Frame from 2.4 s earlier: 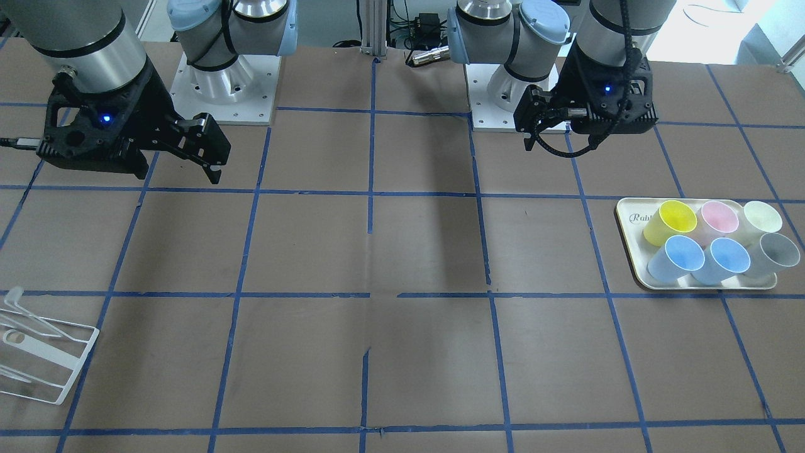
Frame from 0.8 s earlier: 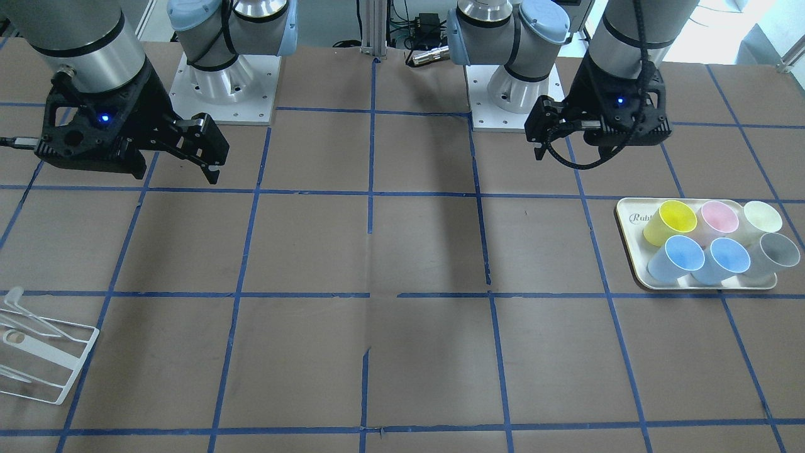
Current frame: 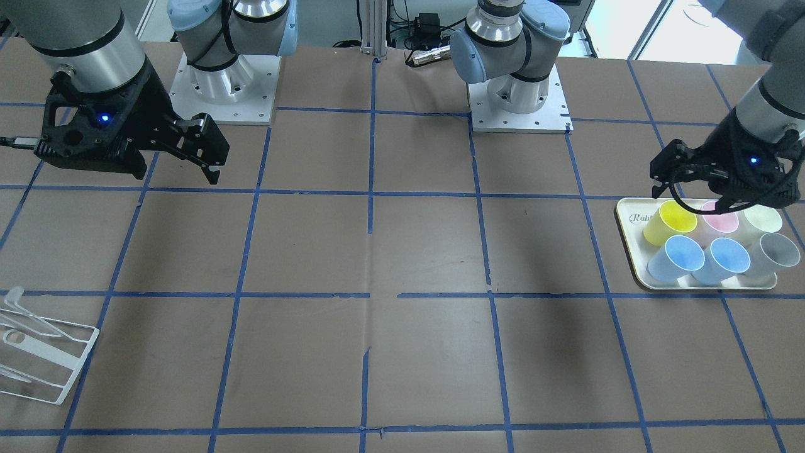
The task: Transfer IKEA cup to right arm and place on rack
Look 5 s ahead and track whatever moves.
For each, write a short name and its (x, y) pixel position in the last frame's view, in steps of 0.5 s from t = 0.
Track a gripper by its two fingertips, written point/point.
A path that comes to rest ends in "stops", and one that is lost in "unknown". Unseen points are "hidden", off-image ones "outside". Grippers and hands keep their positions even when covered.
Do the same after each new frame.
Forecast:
light blue plastic cup: (675, 259) (675, 259) (675, 259) (675, 259) (675, 259) (675, 259) (672, 258) (660, 254) (617, 244) (575, 235) (512, 212)
robot's left gripper: (712, 210)/(654, 195) (737, 236)/(684, 217) (737, 254)/(689, 228) (731, 266)/(690, 238) (725, 274)/(689, 247) (714, 280)/(680, 252) (700, 276)/(677, 257) (685, 268)/(684, 267) (675, 262)/(674, 261) (622, 252)/(621, 251) (525, 223)/(524, 222)
robot's right gripper: (213, 178)/(146, 174) (213, 178)/(146, 173) (213, 178)/(146, 173) (213, 178)/(146, 173) (213, 178)/(146, 173) (213, 178)/(146, 173) (213, 178)/(146, 173) (213, 178)/(146, 173) (212, 179)/(146, 174) (211, 180)/(144, 175) (187, 180)/(120, 174)

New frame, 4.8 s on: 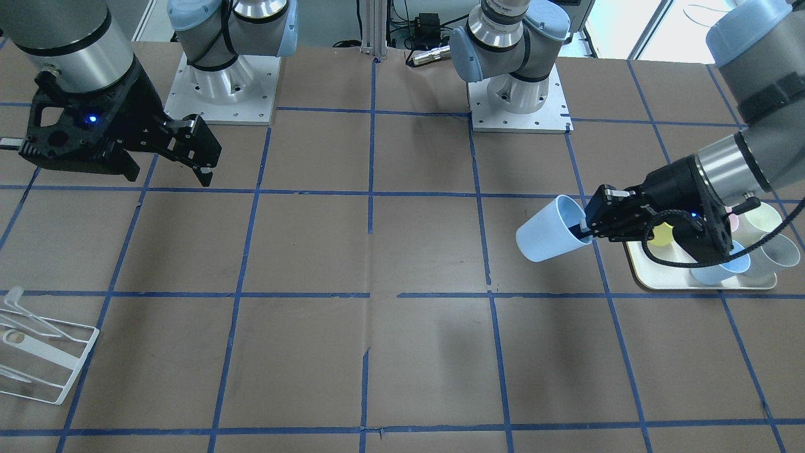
light blue plastic cup: (551, 229) (461, 191) (411, 171) (366, 154) (320, 137) (303, 133) (293, 133) (284, 133) stops
robot's left gripper: (567, 238)/(567, 238) (473, 198)/(472, 198) (390, 164)/(390, 164) (362, 155)/(362, 155) (329, 140)/(329, 140) (304, 125)/(304, 124) (297, 127)/(297, 127) (293, 132)/(293, 132) stops
robot's right gripper: (204, 180)/(137, 175) (162, 170)/(96, 166) (114, 141)/(64, 145) (81, 112)/(76, 134) (95, 122)/(118, 151) (153, 126)/(177, 155) (204, 116)/(220, 147) (240, 111)/(249, 142) (253, 114)/(260, 144) (259, 119)/(264, 143) (261, 122)/(265, 143)

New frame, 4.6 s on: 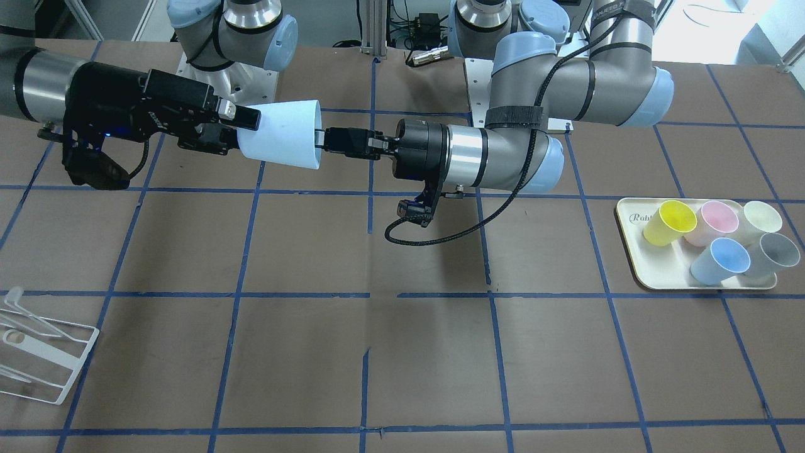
light blue plastic cup: (280, 133) (280, 133) (273, 138) (253, 149) (179, 188) (105, 226) (66, 252) (45, 272) (25, 293) (28, 303) (34, 309)
robot's left gripper: (292, 136)/(292, 136) (292, 135)/(292, 135) (305, 132)/(299, 129) (336, 149)/(332, 152) (407, 196)/(396, 203) (477, 228)/(449, 233) (549, 209)/(504, 212) (587, 170)/(534, 172) (575, 153)/(518, 152) stops
robot's right gripper: (261, 120)/(265, 143) (260, 121)/(264, 142) (258, 121)/(262, 143) (237, 132)/(241, 155) (194, 168)/(186, 187) (114, 215)/(82, 222) (32, 241)/outside (23, 268)/outside (20, 280)/outside (18, 288)/outside (22, 293)/outside

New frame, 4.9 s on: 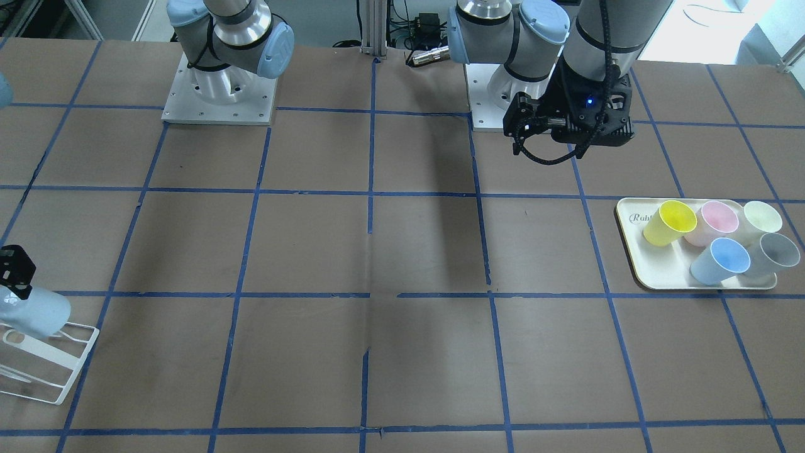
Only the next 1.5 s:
robot's right gripper: (22, 293)/outside (24, 264)/outside (37, 176)/outside (91, 151)/(23, 146)

